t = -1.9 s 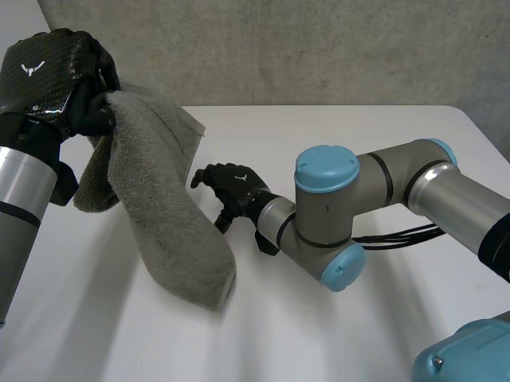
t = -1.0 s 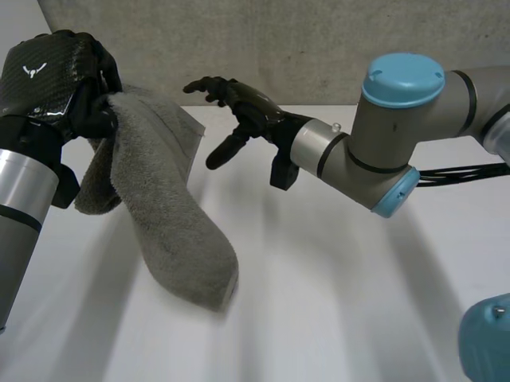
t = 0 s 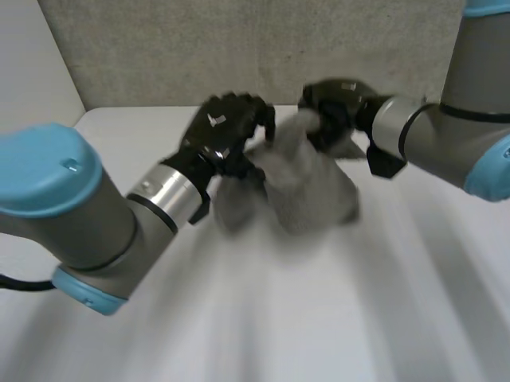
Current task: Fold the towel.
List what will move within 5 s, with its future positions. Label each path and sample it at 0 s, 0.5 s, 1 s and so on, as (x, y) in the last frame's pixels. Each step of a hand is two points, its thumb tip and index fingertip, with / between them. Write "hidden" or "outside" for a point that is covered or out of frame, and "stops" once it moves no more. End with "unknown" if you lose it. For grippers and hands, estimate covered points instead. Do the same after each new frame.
grey towel: (291, 181) (296, 250) (288, 245) (288, 245) (279, 177) (270, 108) (261, 40) (261, 102) (260, 165) (259, 215) (257, 215)
left hand: (261, 177)/(270, 138) (250, 223)/(268, 158) (276, 198)/(298, 136) (300, 228)/(316, 197) outside outside outside outside outside (119, 238)/(137, 175) (152, 264)/(171, 224)
right hand: (316, 143)/(303, 115) (351, 253)/(307, 195) (408, 234)/(369, 171) (358, 250)/(345, 215) outside outside outside outside outside (424, 234)/(392, 178) (394, 240)/(378, 209)

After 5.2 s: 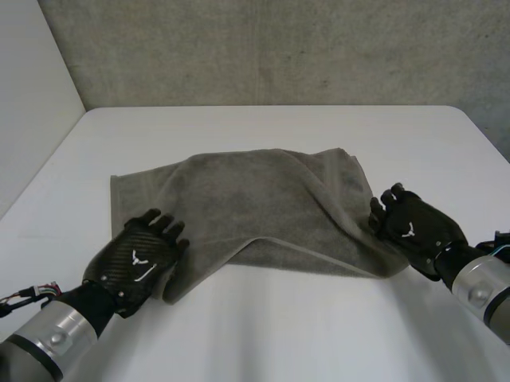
grey towel: (257, 215) (257, 215) (258, 215) (263, 213) (262, 162) (234, 69) (233, 87) (250, 178) (258, 221) (269, 241) (268, 241)
left hand: (166, 275)/(185, 244) (141, 250)/(154, 225) (117, 225)/(122, 206) (90, 205)/(90, 191) (70, 204)/(72, 193) outside outside (82, 177)/(88, 166) (92, 178)/(97, 166) (112, 208)/(118, 186) (124, 214)/(136, 161)
right hand: (382, 243)/(372, 221) (401, 230)/(386, 209) (420, 218)/(400, 197) (451, 201)/(428, 180) (494, 183)/(472, 160) outside outside (446, 166)/(419, 148) (453, 200)/(428, 182) (436, 217)/(409, 192) (433, 233)/(394, 184)

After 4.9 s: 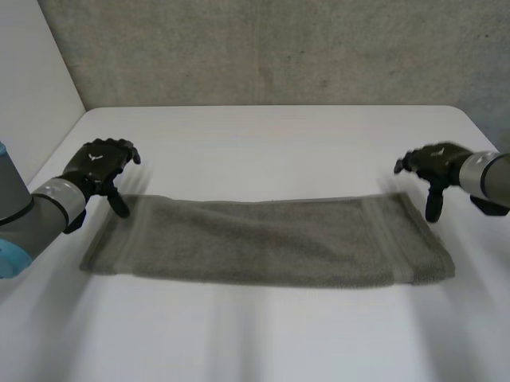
grey towel: (268, 241) (268, 241) (318, 242) (307, 239) (271, 251) (280, 250) (262, 248) (243, 247) (259, 255) (263, 253) (255, 253)
left hand: (125, 214)/(138, 162) (117, 214)/(130, 158) (116, 213)/(129, 155) (122, 208)/(134, 149) (136, 212)/(150, 151) (157, 220)/(175, 158) (159, 203)/(175, 138) (162, 187)/(175, 119) (209, 188)/(219, 118) (206, 202)/(216, 133) (197, 203)/(207, 135)
right hand: (431, 219)/(396, 172) (439, 287)/(385, 233) outside (307, 171)/(281, 142) (259, 240)/(209, 181) (368, 283)/(343, 253) (304, 265)/(273, 225) (239, 247)/(202, 197) (309, 263)/(265, 191) (327, 259)/(303, 208) (279, 231)/(254, 193)

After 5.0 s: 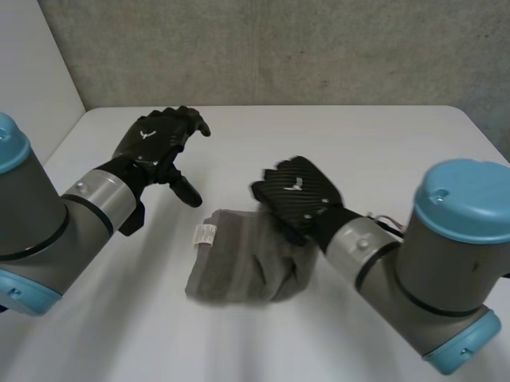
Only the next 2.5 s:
grey towel: (255, 253) (223, 259) (221, 260) (221, 261) stops
left hand: (197, 203)/(207, 135) (170, 188)/(174, 116) (168, 191)/(173, 119) (183, 228)/(190, 162) (156, 194)/(158, 120) (130, 159)/(127, 78)
right hand: (279, 231)/(254, 193) (182, 298)/(156, 271) (213, 281)/(174, 226) (273, 255)/(248, 184) (331, 199)/(315, 119) (389, 144)/(383, 54)

